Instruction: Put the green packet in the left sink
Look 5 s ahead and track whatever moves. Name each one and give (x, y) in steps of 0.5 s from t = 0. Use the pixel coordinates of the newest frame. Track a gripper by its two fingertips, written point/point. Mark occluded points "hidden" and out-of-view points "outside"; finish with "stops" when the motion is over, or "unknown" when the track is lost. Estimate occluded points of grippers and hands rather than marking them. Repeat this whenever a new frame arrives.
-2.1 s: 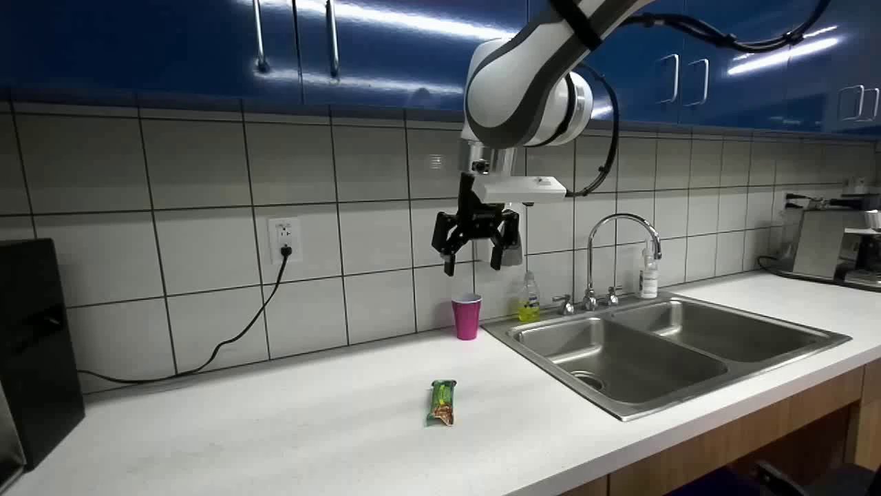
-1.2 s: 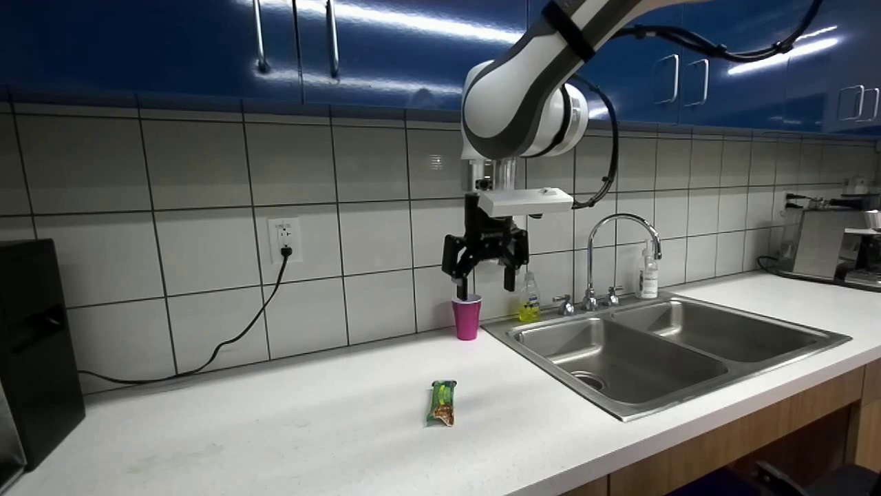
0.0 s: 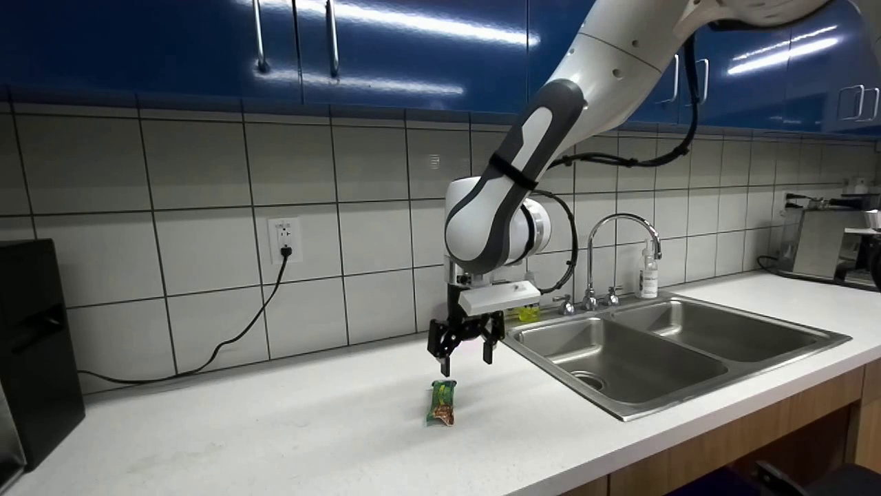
gripper: (485, 361)/(448, 373) (468, 372)/(432, 385) (461, 366)/(424, 379) (462, 375)/(421, 385) (469, 379)/(427, 385) (470, 386)/(427, 391) (467, 388)/(425, 393) (468, 390)/(426, 395) (462, 395)/(430, 399) (453, 398)/(435, 400) (453, 384)/(436, 386)

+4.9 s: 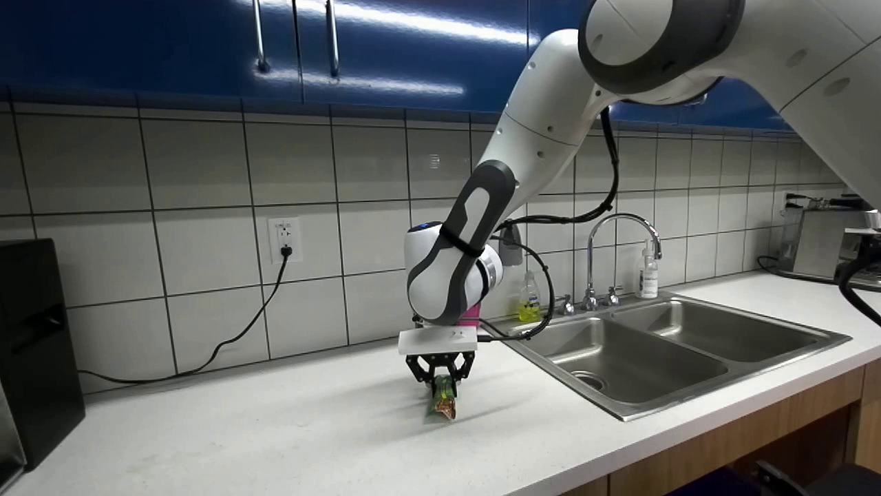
green snack packet: (443, 397) (442, 366) (448, 347) (472, 344) (520, 329) (579, 315) (630, 309) (633, 326) (617, 351) (608, 378) (603, 391)
gripper: (453, 392)/(436, 394) (450, 355)/(433, 357) (446, 343)/(429, 345) (467, 339)/(451, 341) (517, 327)/(501, 329) (576, 310)/(560, 311) (632, 304)/(616, 304) (631, 319)/(615, 319) (613, 347)/(598, 347) (605, 375)/(591, 376) (604, 390)/(590, 392)

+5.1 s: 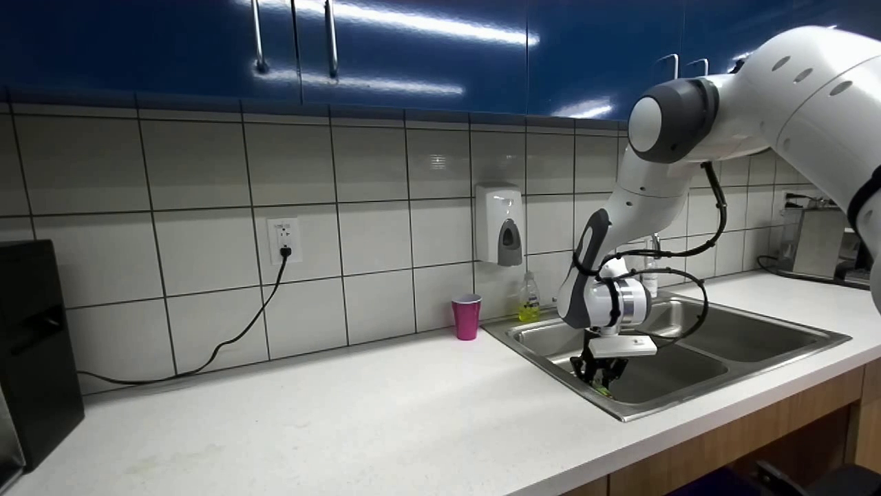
gripper: (604, 392)/(590, 393) (603, 398)/(590, 400) (603, 401)/(588, 403) (609, 393)/(578, 398) (609, 379)/(578, 384) (620, 358)/(587, 364) (621, 320)/(587, 327) (592, 297)/(557, 305) (569, 300)/(529, 306) (586, 310)/(545, 315) (577, 302)/(539, 309)

